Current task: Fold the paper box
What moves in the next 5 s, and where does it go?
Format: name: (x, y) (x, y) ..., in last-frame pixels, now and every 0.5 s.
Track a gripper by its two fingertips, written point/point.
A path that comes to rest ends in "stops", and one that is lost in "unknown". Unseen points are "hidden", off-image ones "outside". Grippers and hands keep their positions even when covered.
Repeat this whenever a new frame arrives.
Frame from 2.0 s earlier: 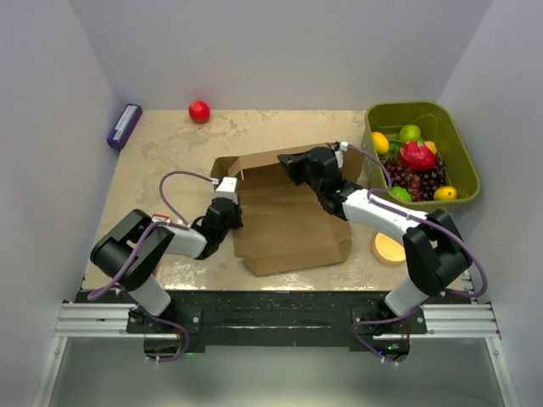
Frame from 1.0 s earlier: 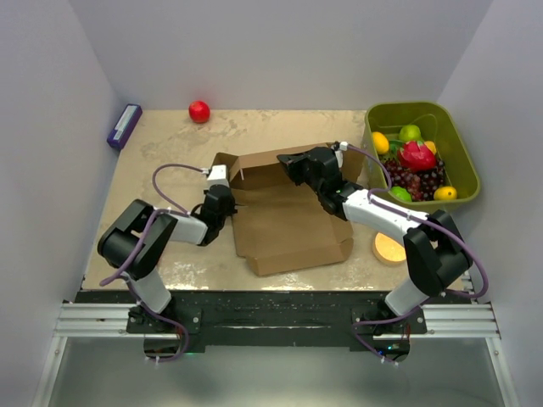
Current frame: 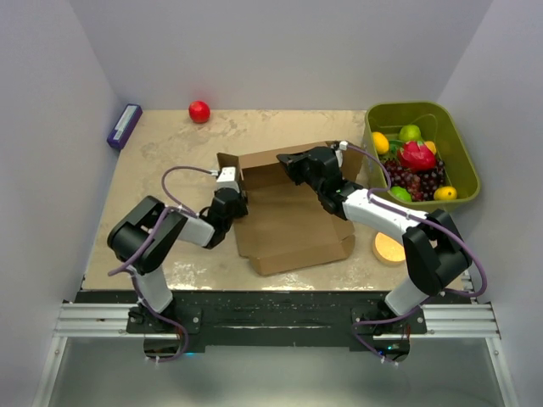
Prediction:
brown cardboard box: (291, 205) (289, 206) (289, 207) (290, 207) (290, 208) (290, 208) (292, 208) (294, 208) (296, 208) (300, 208) (303, 208)
robot's left gripper: (239, 197)/(246, 197) (221, 192)/(239, 194) (177, 153)/(203, 153) (196, 182)/(216, 183) (213, 183)/(231, 187) (221, 183)/(235, 191) (208, 180)/(225, 195) (201, 179)/(216, 191) (222, 179)/(232, 191) (235, 177)/(242, 187) (241, 181)/(246, 188)
robot's right gripper: (279, 157)/(279, 158) (280, 159)/(280, 160) (280, 160)/(280, 160) (280, 160)/(280, 160) (282, 159)/(282, 160) (282, 160)/(282, 161) (282, 161)/(282, 161) (287, 160)/(287, 160) stops

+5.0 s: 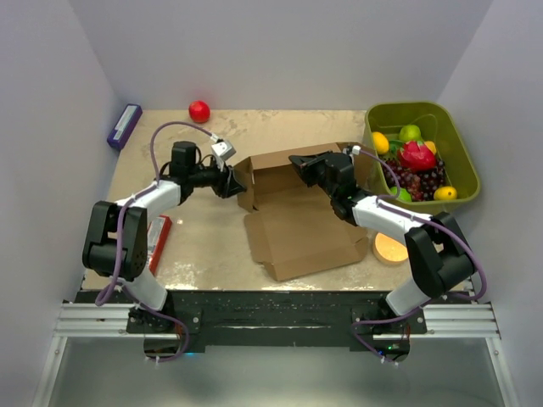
brown cardboard box: (304, 208) (307, 210) (307, 210) (307, 210) (306, 210) (304, 209) (301, 209) (272, 202) (252, 202) (251, 209) (251, 210)
robot's left gripper: (242, 181)/(247, 188) (250, 183)/(255, 190) (253, 187)/(260, 194) (251, 189)/(259, 194) (252, 185)/(260, 191) (251, 184)/(259, 188) (251, 180)/(255, 182) (239, 172)/(242, 173) (212, 162)/(214, 162) (210, 167)/(212, 168) (212, 168)/(214, 168)
robot's right gripper: (290, 158)/(290, 159) (291, 159)/(291, 159) (291, 159)/(291, 159) (291, 159)/(291, 159) (291, 159)/(291, 159) (292, 159)/(292, 160) (292, 160)/(292, 160) (284, 157)/(290, 167) (272, 143)/(288, 147) (315, 177)/(341, 175) (325, 193)/(333, 192)

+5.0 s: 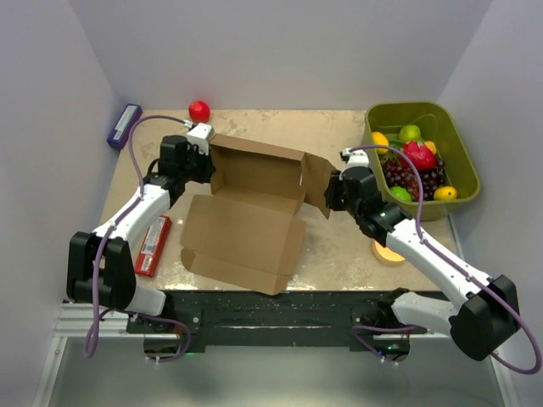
robot's left gripper: (212, 167)/(214, 168) (211, 171)/(213, 171) (206, 168)/(207, 168) (203, 167)/(205, 167) (202, 168)/(204, 168) (207, 174)/(209, 174) (216, 178)/(221, 179) (206, 178)/(231, 182) (183, 165)/(211, 168) (202, 160)/(223, 160) (209, 159)/(225, 159)
robot's right gripper: (326, 193)/(332, 192) (325, 195)/(326, 195) (322, 195)/(322, 195) (320, 195)/(320, 195) (318, 195)/(319, 195) (319, 190)/(319, 190) (312, 185)/(329, 183) (314, 183)/(339, 180) (304, 153)/(328, 152) (298, 169)/(315, 175) (299, 162)/(310, 169)

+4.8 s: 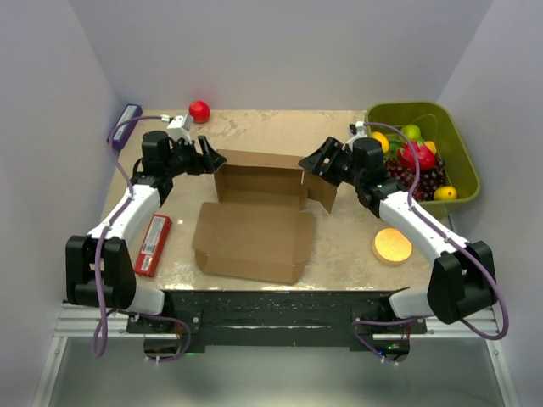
robot's right gripper: (301, 162)/(314, 170) (296, 162)/(305, 169) (294, 161)/(298, 166) (295, 160)/(296, 161) (294, 155)/(296, 159) (313, 163)/(320, 166) (307, 197)/(307, 197) (315, 188)/(316, 188) (303, 179)/(303, 179) (295, 183)/(295, 183) (306, 179)/(313, 180)

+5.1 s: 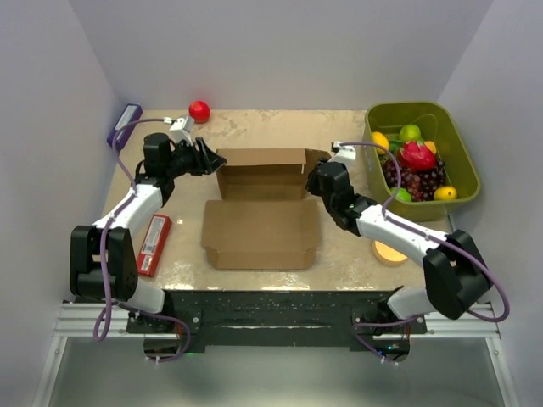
robot's right gripper: (310, 175)/(316, 176) (308, 192)/(308, 192) (315, 182)/(315, 182) (303, 181)/(303, 181) (297, 179)/(297, 179) (299, 186)/(299, 186) (312, 185)/(319, 187) (316, 198)/(318, 198) (314, 229)/(315, 230) (313, 229)/(319, 229) (325, 181)/(344, 185)

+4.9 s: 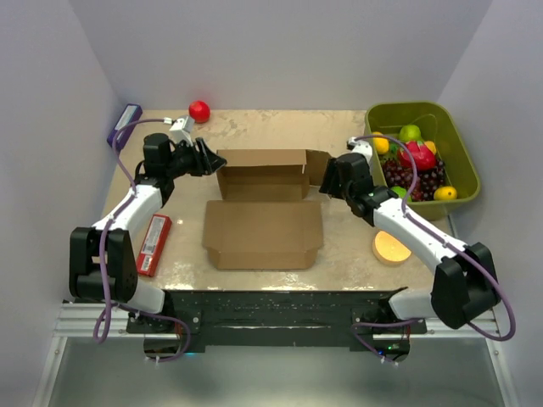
robot's right gripper: (324, 182)/(343, 186) (328, 183)/(333, 183) (323, 180)/(323, 180) (311, 187)/(311, 187) (302, 190)/(306, 189) (310, 154)/(330, 154) (335, 165)/(350, 167) (317, 172)/(331, 170) (307, 172)/(321, 167) (304, 171)/(318, 164) (297, 174)/(310, 167)

